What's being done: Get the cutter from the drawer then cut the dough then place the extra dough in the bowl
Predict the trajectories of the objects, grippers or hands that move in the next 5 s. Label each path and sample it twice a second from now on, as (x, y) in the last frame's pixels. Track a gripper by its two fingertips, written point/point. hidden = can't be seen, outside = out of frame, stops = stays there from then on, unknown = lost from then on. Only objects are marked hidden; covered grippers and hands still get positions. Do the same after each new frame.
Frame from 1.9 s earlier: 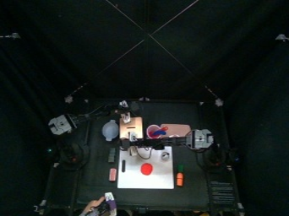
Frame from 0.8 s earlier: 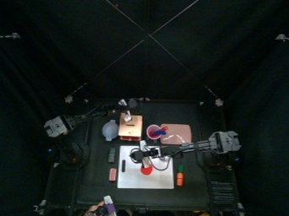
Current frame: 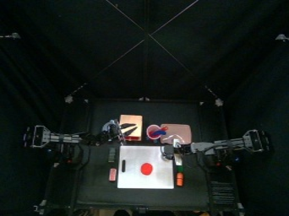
metal cookie cutter: (165, 156) hidden (157, 165) (151, 167) (148, 169) stops
left gripper: (136, 124)/(137, 127) (135, 145)/(135, 147) (132, 145)/(133, 148) (131, 145)/(132, 148) (131, 145)/(131, 148) (131, 145)/(131, 148) (131, 145)/(131, 148) (131, 145)/(131, 149) (133, 146)/(134, 149) (137, 153)/(138, 158) (141, 164)/(141, 172)
right gripper: (165, 152)/(165, 160) (165, 153)/(165, 159) (156, 161)/(157, 167) (150, 164)/(151, 170) (146, 166)/(148, 171) (146, 166)/(148, 171) (146, 166)/(148, 171) (146, 166)/(148, 171) (145, 162)/(148, 169) (147, 161)/(149, 169) (150, 163)/(152, 170)

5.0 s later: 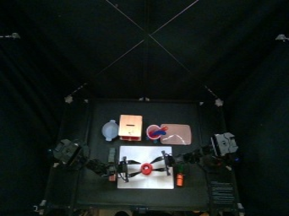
left gripper: (141, 164)/(141, 172) (144, 165)/(144, 174) (144, 165)/(144, 173) (144, 167)/(144, 172) (144, 168)/(144, 172) (144, 169)/(144, 171) (144, 169)/(144, 171) (144, 169)/(144, 171) (144, 169)/(144, 171) (145, 168)/(145, 171) (145, 164)/(143, 170)

